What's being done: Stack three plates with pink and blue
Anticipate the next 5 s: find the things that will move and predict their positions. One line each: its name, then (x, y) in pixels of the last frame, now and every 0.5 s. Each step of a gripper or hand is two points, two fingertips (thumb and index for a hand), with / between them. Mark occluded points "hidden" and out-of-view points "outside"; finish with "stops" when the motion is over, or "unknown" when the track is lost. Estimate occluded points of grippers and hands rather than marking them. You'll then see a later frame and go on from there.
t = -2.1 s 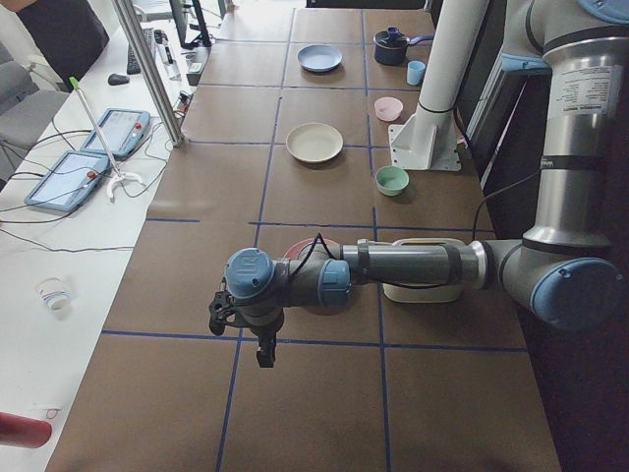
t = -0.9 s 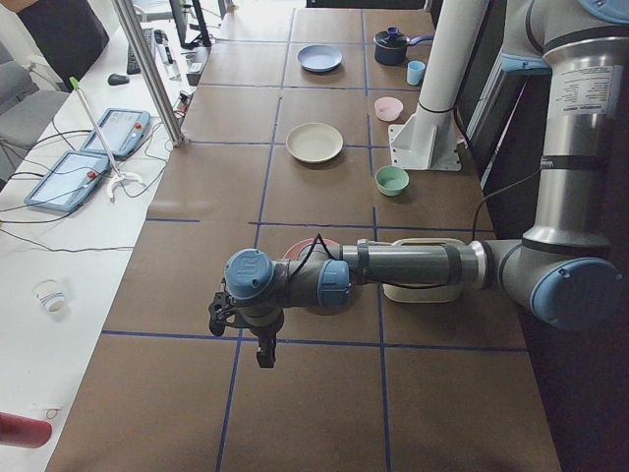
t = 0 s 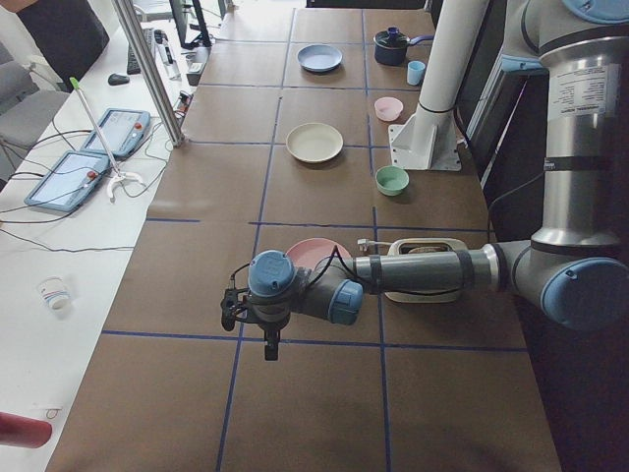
pink plate: (316, 262) (316, 262) (316, 262) (316, 262) (313, 264) (310, 265) (307, 254) (279, 215) (273, 188) (288, 151) (303, 137)
left gripper: (271, 360)/(271, 355) (287, 345)/(288, 340) (301, 333)/(302, 328) (306, 326)/(307, 322) (307, 320)/(308, 316) (308, 313)/(309, 309) (306, 301)/(307, 297) (281, 259)/(282, 256) (280, 227)/(281, 224) (302, 180)/(303, 177) (318, 159)/(319, 156)

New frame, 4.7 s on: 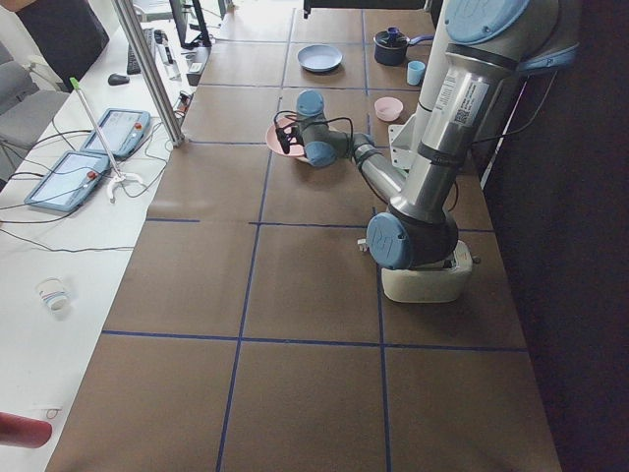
pink plate: (294, 138) (308, 137) (317, 137) (315, 142) stops
left gripper: (311, 162)/(312, 159) (323, 158)/(323, 155) (331, 155)/(329, 152) (328, 157)/(326, 154) (327, 158)/(324, 156) (327, 160)/(323, 158) (325, 164)/(322, 162) (322, 173)/(319, 171) (318, 182)/(316, 179) (313, 188)/(311, 185) (306, 196)/(305, 192)
right gripper: (306, 19)/(307, 17) (306, 20)/(307, 18) (306, 21)/(307, 19) (306, 22)/(307, 20) (309, 28)/(310, 26) (312, 36)/(313, 34) (315, 44)/(316, 41) (315, 47)/(316, 44) stops
hand on the right: outside outside outside outside outside outside outside outside (90, 5)/(100, 3) (124, 16)/(136, 15) (154, 26)/(169, 26)

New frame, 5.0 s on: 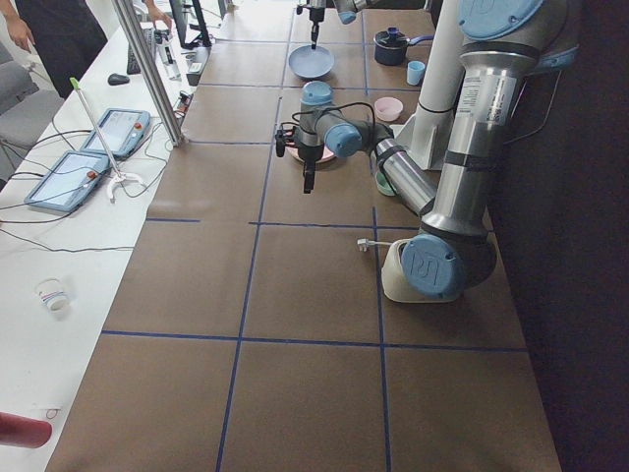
blue plate: (311, 62) (300, 58) (291, 63) (284, 73) (293, 96) (302, 118) (306, 125) (310, 128) (312, 132) (314, 137) (314, 140)
left gripper: (308, 194)/(307, 190) (287, 226)/(284, 222) (268, 258)/(264, 254) (250, 288)/(245, 285) (248, 294)/(243, 291) stops
right gripper: (313, 49)/(313, 46) (304, 48)/(305, 45) (297, 54)/(298, 51) (292, 65)/(293, 62) (300, 86)/(301, 83) (309, 105)/(310, 102) (313, 111)/(314, 108) (316, 114)/(317, 111) (319, 115)/(320, 112) (320, 114)/(323, 111) (319, 107)/(322, 104)
hand on the left: (34, 43)/(30, 52) (52, 52)/(51, 60) (66, 56)/(65, 65) (77, 59)/(75, 67) (83, 67)/(81, 74) (86, 77)/(85, 82) (80, 87)/(85, 90) (102, 73)/(110, 75) (113, 69)/(123, 71) (117, 71)/(127, 74) (120, 72)/(130, 77)
hand on the right: (155, 27)/(170, 27) (144, 20)/(152, 18) outside outside outside outside outside (99, 58)/(105, 56) outside outside outside

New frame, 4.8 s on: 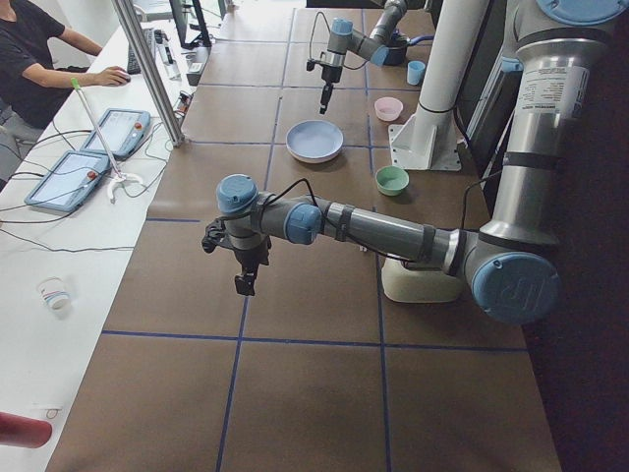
left gripper: (247, 295)/(242, 292) (247, 296)/(242, 293) (248, 297)/(242, 294) (250, 301)/(244, 298) (256, 322)/(250, 319) (262, 344)/(256, 340) (267, 364)/(263, 360) stops
right gripper: (321, 114)/(324, 111) (315, 95)/(318, 92) (310, 75)/(312, 72) (305, 57)/(307, 54) (309, 41)/(311, 39) (312, 26)/(314, 24) (316, 12)/(317, 10) outside outside outside outside

